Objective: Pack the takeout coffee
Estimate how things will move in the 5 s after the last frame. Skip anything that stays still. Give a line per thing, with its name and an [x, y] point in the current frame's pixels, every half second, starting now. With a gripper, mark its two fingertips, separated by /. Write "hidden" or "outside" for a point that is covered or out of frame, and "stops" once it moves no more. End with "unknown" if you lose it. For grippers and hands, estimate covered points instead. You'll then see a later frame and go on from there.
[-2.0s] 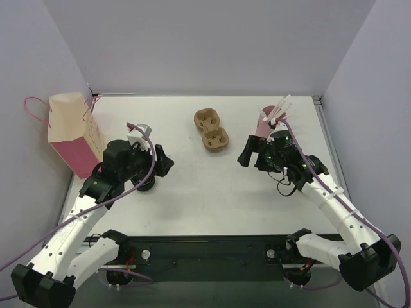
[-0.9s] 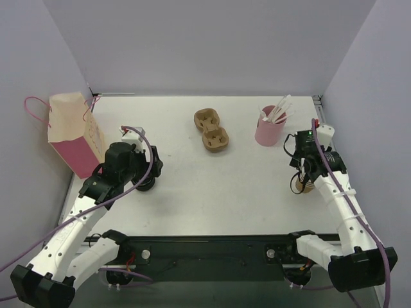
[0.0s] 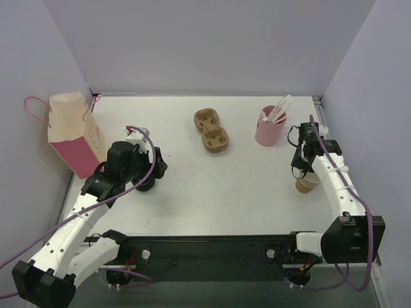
brown paper cup: [310, 180] [310, 179] [311, 179] [311, 180] [311, 179] [311, 179] [310, 178] [313, 178] [312, 177] hidden [298, 176]
robot's right gripper: [299, 167]/[303, 169] [302, 168]/[305, 169] [303, 168]/[304, 169] [304, 169]/[304, 169] [307, 168]/[307, 168] [304, 168]/[305, 168] [303, 169]/[303, 169] [304, 169]/[304, 169] [300, 167]/[300, 167] [298, 167]/[298, 167] [294, 167]/[294, 167]

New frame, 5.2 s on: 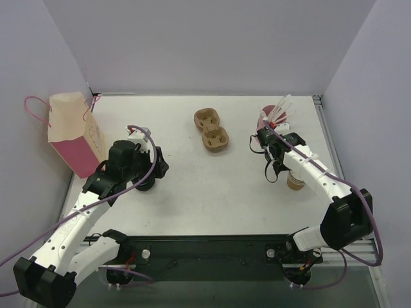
stack of brown paper cups: [297, 180] [290, 181] [288, 178] [285, 177] [278, 179] [274, 180] [274, 180] [274, 180] [274, 180] [272, 180] [271, 176]
brown paper cup: [298, 176] [292, 178] [292, 176] [288, 174] [284, 176] hidden hidden hidden hidden hidden [281, 170]
robot's left gripper: [149, 165]/[168, 167] [149, 165]/[168, 167] [149, 165]/[168, 167] [158, 167]/[175, 168] [206, 169]/[219, 170] [250, 171]/[260, 171] [261, 170]/[271, 170] [264, 171]/[273, 172] [264, 175]/[274, 175] [262, 175]/[272, 176] [245, 179]/[258, 181]
robot's right gripper: [290, 169]/[290, 169] [284, 170]/[284, 170] [287, 166]/[288, 166] [282, 164]/[282, 164] [276, 170]/[276, 170] [274, 170]/[274, 170] [274, 170]/[274, 170] [274, 170]/[275, 170] [274, 170]/[275, 170] [279, 167]/[279, 167] [278, 162]/[278, 162]

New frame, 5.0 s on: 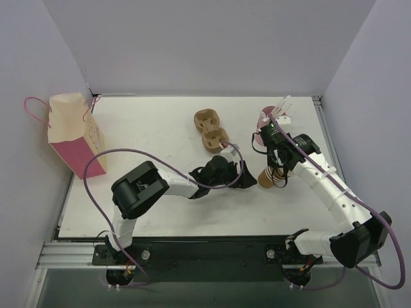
brown paper cup: [281, 171] [264, 153] [222, 171] [204, 189] stops
robot's left gripper: [245, 179]/[258, 181] [205, 151]/[223, 156] [124, 162]/[146, 165] [110, 170]/[133, 170] [111, 170]/[135, 171] [121, 169]/[146, 172] [136, 169]/[158, 172] [144, 169]/[159, 169] [149, 171]/[160, 171] [150, 173]/[156, 173] [152, 173]/[155, 173]
robot's right gripper: [278, 162]/[278, 162] [262, 147]/[262, 147] [213, 169]/[213, 169] [194, 188]/[195, 187] [202, 182]/[206, 180] [245, 167]/[248, 166] [257, 165]/[260, 165] [255, 158]/[260, 157] [253, 159]/[258, 159] [255, 161]/[259, 161] [256, 163]/[260, 162]

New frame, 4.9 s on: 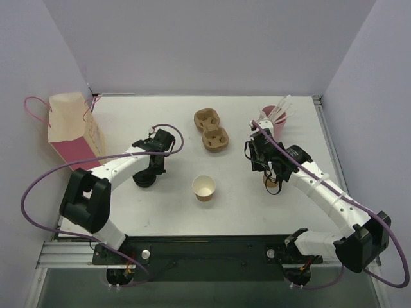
black cup lid: [144, 175] [146, 172] [185, 151] [193, 158] [193, 160] [193, 159] [191, 157] [193, 158] [204, 161] [213, 178] [208, 181]
robot's left gripper: [152, 173]/[155, 173] [159, 166]/[162, 166] [189, 152]/[190, 153] [194, 160]/[194, 161] [193, 163]/[193, 164] [194, 161]/[194, 162] [194, 161]/[194, 162] [193, 159]/[193, 161] [180, 148]/[188, 154] [131, 159]/[153, 163] [119, 166]/[142, 168]
robot's right gripper: [256, 163]/[260, 162] [249, 163]/[255, 162] [222, 153]/[226, 153] [207, 154]/[208, 151] [202, 162]/[202, 158] [202, 170]/[202, 166] [195, 167]/[195, 164] [196, 165]/[196, 165] [206, 169]/[206, 169] [210, 181]/[210, 181] [204, 183]/[204, 183]

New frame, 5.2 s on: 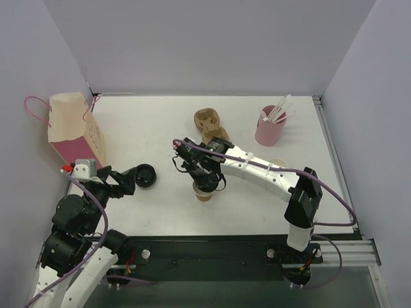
robot's left gripper: [111, 167]/[135, 168] [103, 168]/[128, 166] [103, 168]/[128, 166] [103, 168]/[128, 166] [103, 168]/[128, 167] [103, 168]/[128, 167] [103, 168]/[128, 167] [103, 168]/[128, 167] [103, 168]/[128, 167] [110, 167]/[134, 168] [163, 175]/[179, 175]
robot's right gripper: [201, 185]/[202, 185] [198, 189]/[198, 189] [199, 190]/[199, 190] [200, 189]/[200, 189] [199, 191]/[199, 191] [199, 193]/[200, 193] [200, 192]/[200, 192] [201, 189]/[201, 189] [200, 187]/[203, 185] [197, 180]/[206, 174] [216, 181]/[228, 177]

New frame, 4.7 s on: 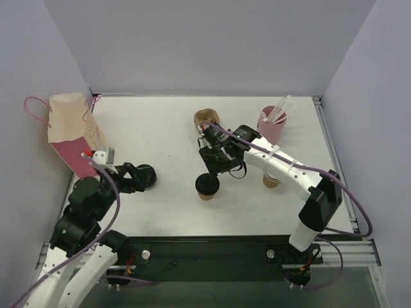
robot's left gripper: [129, 166]/[150, 168] [172, 176]/[186, 177] [178, 180]/[191, 180] [182, 182]/[194, 182] [188, 182]/[200, 182] stops
robot's right gripper: [213, 176]/[224, 171] [214, 180]/[224, 178] [210, 179]/[216, 178] [208, 179]/[213, 178] [208, 180]/[212, 179] [207, 179]/[210, 179] [216, 173]/[220, 173] [213, 176]/[216, 176] [211, 179]/[213, 179] [211, 179]/[213, 179] [207, 171]/[217, 171]

